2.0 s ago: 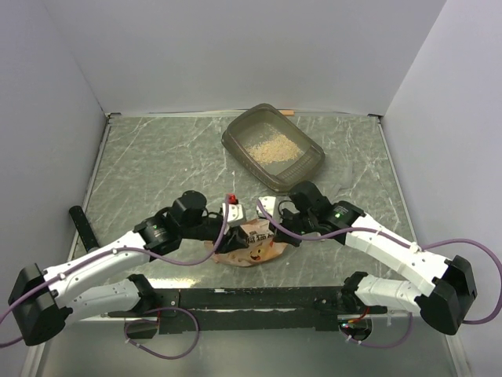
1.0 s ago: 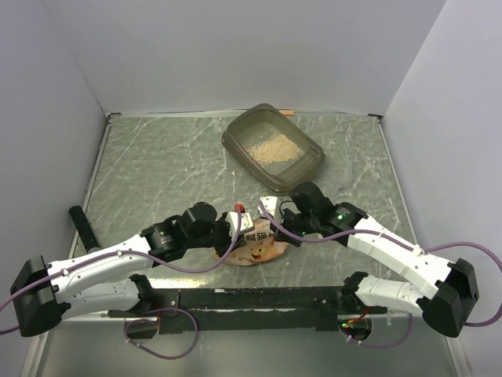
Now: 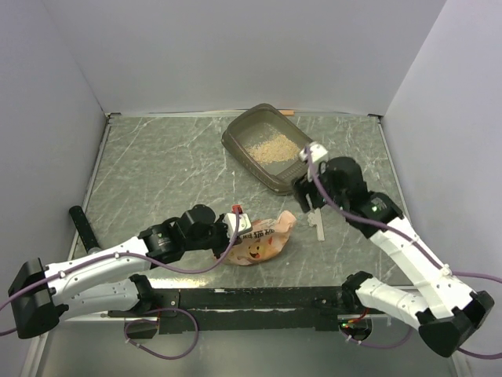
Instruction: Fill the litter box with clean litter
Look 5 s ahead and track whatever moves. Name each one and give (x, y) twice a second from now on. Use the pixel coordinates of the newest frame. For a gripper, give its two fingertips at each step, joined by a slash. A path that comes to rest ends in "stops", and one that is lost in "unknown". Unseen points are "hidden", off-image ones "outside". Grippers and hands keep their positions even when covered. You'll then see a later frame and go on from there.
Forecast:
orange cat litter bag: (256, 241) (248, 240) (246, 240) (246, 240) (246, 240) (246, 240) (241, 240) stops
long white bag clip: (318, 226) (318, 226) (318, 226) (318, 226) (319, 225) (316, 218) (308, 194) (290, 211) (282, 219) (279, 221) (275, 224)
robot's left gripper: (240, 241)/(240, 241) (230, 239)/(230, 239) (230, 238)/(230, 238) (229, 238)/(229, 238) (229, 238)/(229, 238) (227, 232)/(230, 239) (239, 200)/(246, 214) (267, 193)/(274, 208) (275, 196)/(279, 212) (268, 195)/(269, 210) (266, 200)/(266, 208)
robot's right gripper: (295, 196)/(312, 184) (310, 206)/(326, 205) (308, 222)/(321, 220) (308, 216)/(319, 215) (319, 215)/(319, 215) (316, 209)/(316, 209) (311, 191)/(311, 191) (297, 209)/(297, 209) (290, 216)/(290, 216) (284, 217)/(284, 217) (280, 218)/(280, 218)

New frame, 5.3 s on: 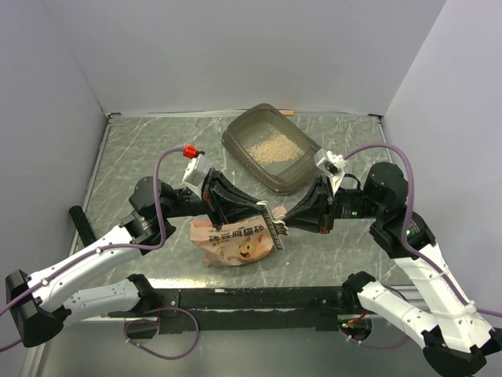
long white bag clip: (272, 225) (268, 225) (263, 225) (264, 222) (262, 223) (261, 217) (267, 203) (270, 203) (267, 204) (261, 205) (250, 206)
robot's left gripper: (266, 208)/(266, 208) (263, 211)/(263, 211) (257, 211)/(257, 211) (259, 207)/(259, 207) (259, 205)/(259, 205) (253, 196)/(255, 213) (230, 201)/(237, 213) (227, 220)/(234, 231) (226, 232)/(228, 236) (228, 236)/(228, 236) (224, 237)/(224, 237)
robot's right gripper: (279, 220)/(279, 218) (285, 218)/(289, 199) (281, 230)/(281, 206) (274, 232)/(272, 208) (271, 230)/(269, 214) (269, 216)/(269, 216) (275, 203)/(275, 203) (279, 203)/(279, 203) (275, 203)/(275, 203) (268, 204)/(268, 204) (257, 203)/(257, 202)

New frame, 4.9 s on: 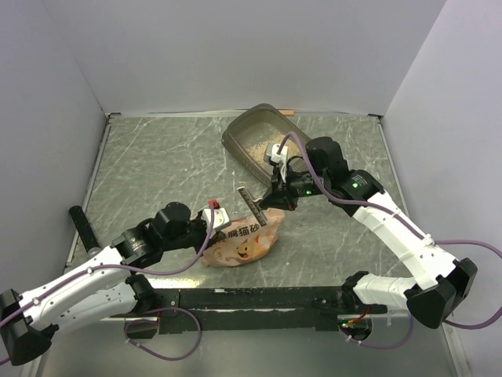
long white bag clip: (253, 207) (245, 211) (240, 211) (240, 214) (244, 223) (250, 225) (252, 224) (248, 227) (243, 231) (242, 229) (241, 228)
robot's right gripper: (260, 202)/(260, 202) (252, 206)/(252, 206) (245, 203)/(245, 203) (245, 209)/(245, 209) (251, 220)/(251, 219) (258, 222)/(258, 221) (263, 218)/(263, 218) (256, 226)/(256, 225) (248, 232)/(248, 226) (247, 237)/(247, 229) (245, 237)/(245, 229)

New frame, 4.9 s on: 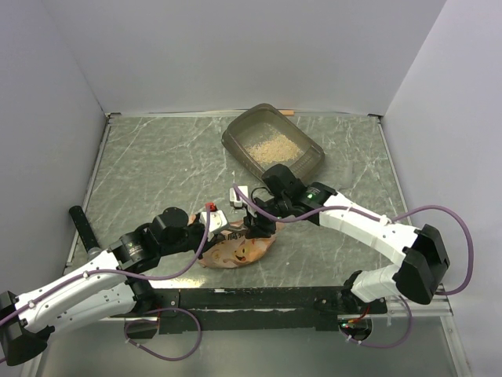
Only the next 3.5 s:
robot's left gripper: (224, 237)/(224, 237) (224, 237)/(224, 237) (224, 238)/(224, 238) (225, 237)/(225, 237) (225, 237)/(225, 237) (225, 236)/(225, 236) (220, 225)/(224, 232) (205, 175)/(229, 198)
robot's right gripper: (246, 237)/(245, 230) (245, 235)/(244, 228) (250, 233)/(250, 230) (259, 232)/(259, 228) (258, 235)/(258, 232) (262, 244)/(263, 223) (269, 215)/(283, 189) (270, 192)/(296, 179)

